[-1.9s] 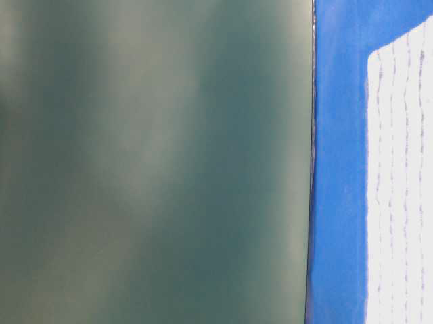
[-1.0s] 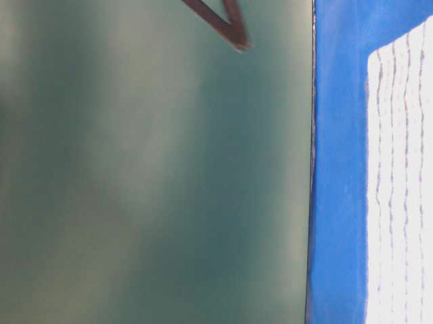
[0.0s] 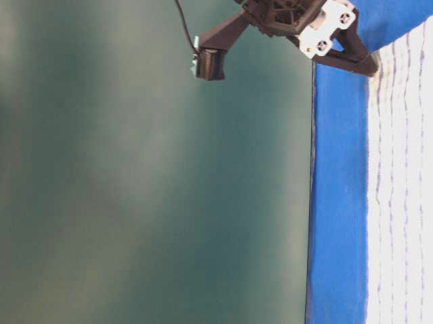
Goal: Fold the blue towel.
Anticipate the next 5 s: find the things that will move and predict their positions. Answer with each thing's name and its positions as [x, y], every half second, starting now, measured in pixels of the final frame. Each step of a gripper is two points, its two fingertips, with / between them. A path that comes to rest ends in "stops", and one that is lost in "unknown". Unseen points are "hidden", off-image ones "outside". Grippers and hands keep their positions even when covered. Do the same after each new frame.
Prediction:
white towel with blue stripes: [402, 184] [401, 184] [399, 184] [386, 183] [389, 181] [403, 179] [418, 177] [430, 176] [430, 176] [430, 176] [427, 174]
right gripper: [373, 74]/[376, 69] [371, 77]/[373, 74] [356, 77]/[358, 74] [319, 76]/[321, 72] [336, 53]/[339, 49] [371, 43]/[373, 40] [405, 33]/[406, 30] [432, 27]/[432, 23] [432, 32]/[432, 29] [432, 38]/[432, 35] [424, 42]/[424, 38]

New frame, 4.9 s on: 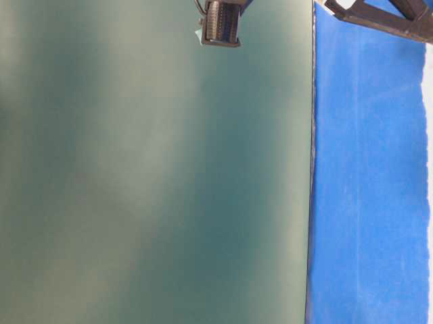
white towel with blue stripes: [430, 176] [410, 168] [381, 162] [360, 167] [348, 181] [342, 188] [347, 126] [350, 74] [353, 27] [387, 62] [389, 105]
right gripper: [432, 43]/[432, 39] [382, 38]/[383, 35] [321, 32]/[323, 28] [278, 39]/[281, 35] [253, 59]/[255, 56] [232, 108]/[235, 104] [224, 133]/[226, 130] [252, 98]/[254, 95] [287, 51]/[290, 48] [280, 111]/[282, 107] [286, 147]/[289, 143]
left gripper: outside outside outside outside outside [305, 216]/[298, 210] [297, 110]/[290, 105] outside outside outside [432, 100]/[432, 99]

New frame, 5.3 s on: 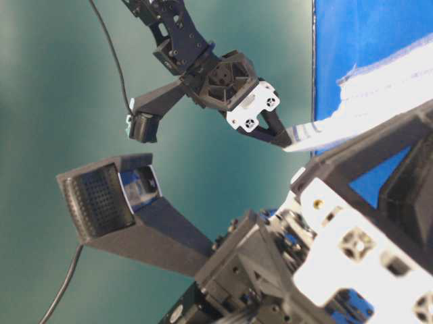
white towel with blue stripes: [389, 107] [391, 125] [391, 125] [391, 125] [391, 125] [391, 125] [391, 125] [390, 125] [386, 126] [373, 128] [370, 126]
right gripper: [286, 147]/[291, 142] [261, 128]/[266, 123] [213, 72]/[224, 65] [200, 46]/[210, 38] [226, 65]/[233, 60] [296, 80]/[303, 75] [343, 89]/[348, 85] [349, 89]/[352, 86] [339, 92]/[342, 88] [307, 94]/[310, 90] [308, 79]/[312, 76]
left gripper: [432, 101]/[432, 100] [402, 238]/[368, 214] [208, 269]/[199, 265] [188, 287]/[179, 283] [229, 224]/[221, 220] [297, 187]/[292, 183] [344, 164]/[340, 161] [351, 164]/[347, 162] [342, 167]/[338, 165] [313, 172]/[308, 169] [313, 176]/[308, 172]

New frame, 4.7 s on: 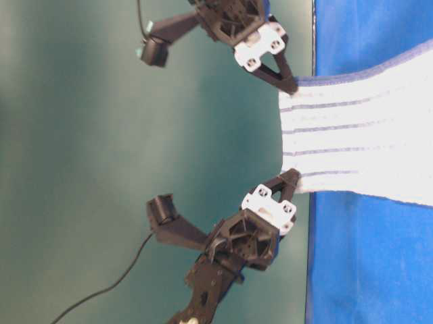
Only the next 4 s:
white towel with blue stripes: [367, 129] [373, 124] [384, 120] [402, 123] [412, 125] stops
right gripper: [292, 93]/[296, 90] [320, 70]/[323, 66] [354, 51]/[358, 47] [404, 43]/[405, 39] [432, 39]/[432, 32] [396, 35]/[403, 21] [342, 29]/[359, 9] outside outside
left gripper: [298, 173]/[294, 169] [323, 178]/[317, 174] [365, 185]/[358, 180] [408, 194]/[405, 189] [432, 201]/[432, 194] [412, 218]/[400, 204] [382, 237]/[351, 219] outside outside

